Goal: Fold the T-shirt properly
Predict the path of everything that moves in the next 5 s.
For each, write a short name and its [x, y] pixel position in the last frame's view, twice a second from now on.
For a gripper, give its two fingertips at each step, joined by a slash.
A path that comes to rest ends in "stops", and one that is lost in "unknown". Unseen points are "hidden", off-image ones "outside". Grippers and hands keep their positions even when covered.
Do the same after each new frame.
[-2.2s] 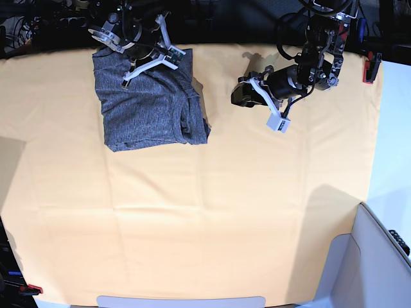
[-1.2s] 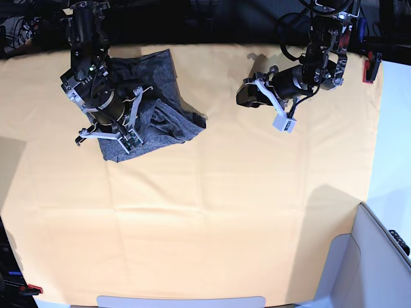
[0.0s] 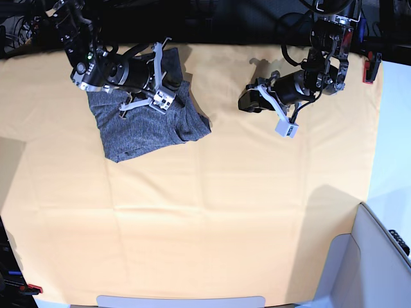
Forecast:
robot's left gripper: [251, 101]/[245, 99] [251, 102]/[245, 100] [246, 99]/[236, 99] [219, 82]/[212, 83] [201, 83]/[193, 85] [198, 85]/[191, 89] [199, 68]/[191, 70] [199, 70]/[187, 67] [183, 75]/[168, 71] [175, 76]/[159, 73] [171, 73]/[168, 73]
robot's right gripper: [175, 81]/[175, 82] [124, 143]/[124, 143] [104, 160]/[90, 161] [108, 155]/[96, 154] [119, 157]/[107, 157] [131, 156]/[120, 156] [131, 156]/[120, 156] [133, 155]/[122, 155] [138, 153]/[126, 154] [140, 154]/[129, 154] [137, 150]/[134, 150]

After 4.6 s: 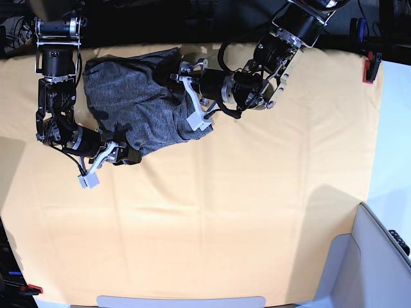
dark grey T-shirt: [143, 101] [151, 103] [156, 106] [154, 112] [151, 115] [150, 116] [150, 116] [149, 114] stops
robot's left gripper: [174, 76]/[157, 72] [171, 73]/[169, 72] [189, 101]/[186, 101] [191, 121]/[189, 120] [178, 129]/[176, 127] [172, 141]/[170, 139] [172, 143]/[167, 140] [172, 148]/[161, 136] [203, 184]/[188, 175] [196, 124]/[195, 124] [178, 94]/[178, 94]
robot's right gripper: [141, 154]/[130, 154] [136, 149]/[134, 149] [124, 127]/[122, 128] [122, 109]/[120, 109] [127, 104]/[125, 105] [126, 91]/[123, 92] [130, 92]/[127, 93] [123, 91]/[111, 97] [96, 112]/[83, 117] [111, 150]/[111, 150] [118, 132]/[117, 132]

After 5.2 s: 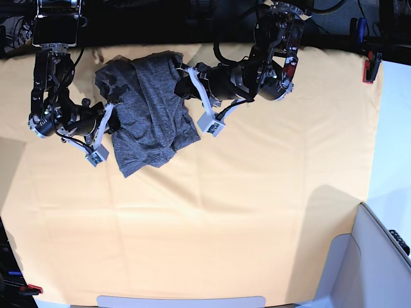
dark grey T-shirt: [148, 111] [152, 115] [154, 118] [153, 117] [152, 116] [151, 115] [150, 114] [150, 114] stops
robot's left gripper: [177, 88]/[176, 88] [179, 77]/[178, 77] [196, 82]/[195, 81] [211, 108]/[210, 108] [195, 140]/[194, 139] [181, 132]/[180, 132] [171, 139]/[170, 139] [177, 128]/[176, 128] [193, 132]/[192, 132] [193, 155]/[192, 155] [186, 144]/[185, 144]
robot's right gripper: [118, 123]/[118, 123] [129, 134]/[129, 135] [120, 144]/[120, 144] [106, 139]/[105, 139] [121, 111]/[121, 111] [140, 101]/[140, 101] [137, 100]/[137, 100] [122, 100]/[122, 100] [102, 101]/[102, 101] [125, 101]/[124, 101] [128, 110]/[128, 110]

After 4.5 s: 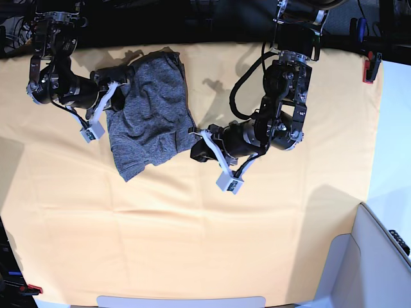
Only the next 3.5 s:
robot's left gripper: [193, 155]/[192, 155] [186, 144]/[185, 144] [211, 128]/[210, 127] [278, 54]/[277, 54] [280, 16]/[279, 16] outside [263, 3]/[262, 3] [247, 2]/[246, 2]
robot's right gripper: [125, 101]/[124, 101] [128, 110]/[128, 110] [59, 117]/[58, 117] [38, 50]/[38, 50] [90, 23]/[89, 23] outside outside [148, 4]/[148, 4]

